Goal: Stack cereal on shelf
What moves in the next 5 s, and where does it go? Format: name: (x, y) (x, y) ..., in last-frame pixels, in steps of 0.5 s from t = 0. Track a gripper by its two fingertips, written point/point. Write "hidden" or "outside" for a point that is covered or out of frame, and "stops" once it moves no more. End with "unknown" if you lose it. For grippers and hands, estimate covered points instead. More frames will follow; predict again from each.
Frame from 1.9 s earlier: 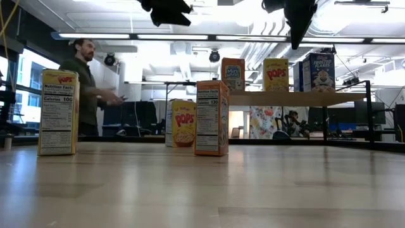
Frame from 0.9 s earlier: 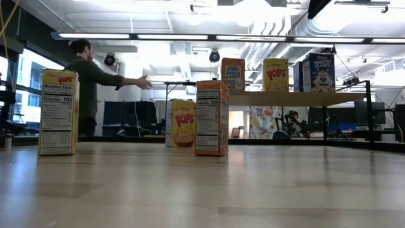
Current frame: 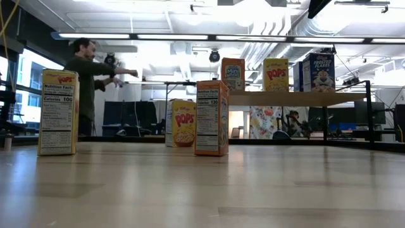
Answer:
robot's left gripper: outside outside outside outside outside outside (227, 3)/outside (223, 35)/(241, 17) (214, 59)/(234, 46) (214, 77)/(235, 67) (207, 79)/(228, 70)

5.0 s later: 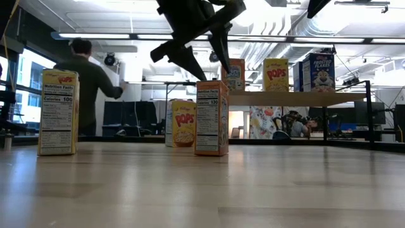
orange Mini-Wheats cereal box: (211, 118) (211, 118) (211, 118) (212, 118) (212, 118) (211, 118) (222, 105) (236, 88) (245, 66) (240, 49) (232, 49)
robot's left gripper: (207, 79)/(228, 70) (208, 87)/(230, 78) (207, 85)/(229, 77) (207, 90)/(229, 82) (205, 94)/(228, 87) (202, 98)/(223, 92) (208, 96)/(223, 92) (224, 81)/(238, 75) (245, 42)/(255, 35) (236, 34)/(241, 32) (228, 38)/(231, 35)

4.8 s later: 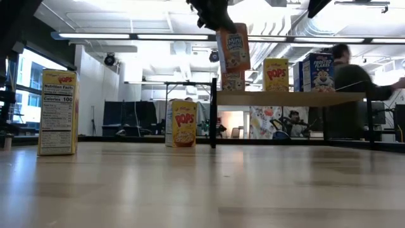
orange Mini-Wheats cereal box: (234, 48) (229, 51) (229, 54) (230, 56) (232, 63) (234, 69) (234, 70) stops
robot's left gripper: (231, 35)/(234, 32) (227, 40)/(230, 37) (227, 43)/(229, 41) (227, 43)/(230, 41) (233, 52)/(235, 50) (232, 56)/(234, 54) (233, 61)/(236, 59) (232, 62)/(235, 60) (233, 61)/(237, 59) (230, 54)/(234, 52) (223, 44)/(227, 42)

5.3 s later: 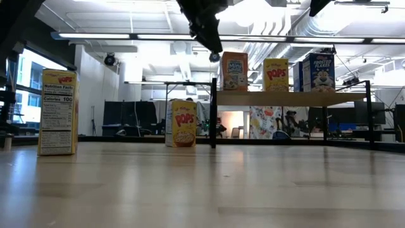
robot's left gripper: (216, 54)/(220, 52) (220, 54)/(224, 54) (222, 59)/(227, 58) (235, 49)/(239, 49) (237, 61)/(242, 61) (228, 66)/(234, 66) (217, 60)/(223, 60) (191, 46)/(197, 44) (167, 46)/(174, 45) (161, 38)/(174, 33) (126, 30)/(148, 26)

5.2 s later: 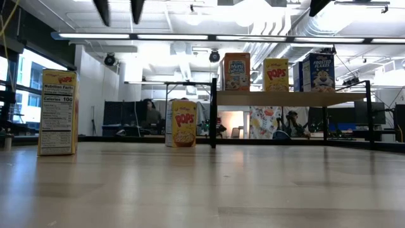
yellow Pops cereal box: (59, 112) (59, 112) (59, 112) (59, 112) (61, 112) (61, 112) (73, 102) (111, 83) (165, 64) (199, 52) (209, 47)
robot's left gripper: (107, 25)/(133, 23) (52, 34)/(88, 39) (36, 54)/(84, 63) (39, 72)/(83, 81) (50, 88)/(87, 93) (56, 89)/(80, 92) (65, 81)/(86, 83) (110, 67)/(126, 64) (170, 48)/(180, 37) (196, 36)/(201, 24) (205, 33)/(209, 22)

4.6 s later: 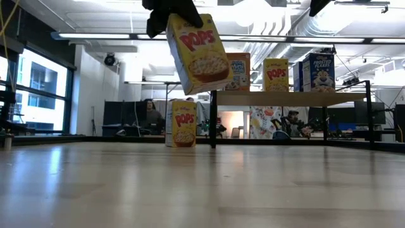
yellow Pops cereal box: (200, 53) (211, 46) (220, 37) (222, 35) (233, 21) (240, 9) (244, 2) (247, 0) stops
robot's left gripper: (196, 38)/(201, 26) (208, 29)/(212, 18) (214, 22)/(218, 11) (214, 22)/(218, 11) (224, 7)/outside outside outside outside outside stops
robot's right gripper: (312, 9)/(311, 17) (308, 8)/(308, 16) (305, 3)/(304, 12) outside/(291, 2) outside outside outside outside outside stops

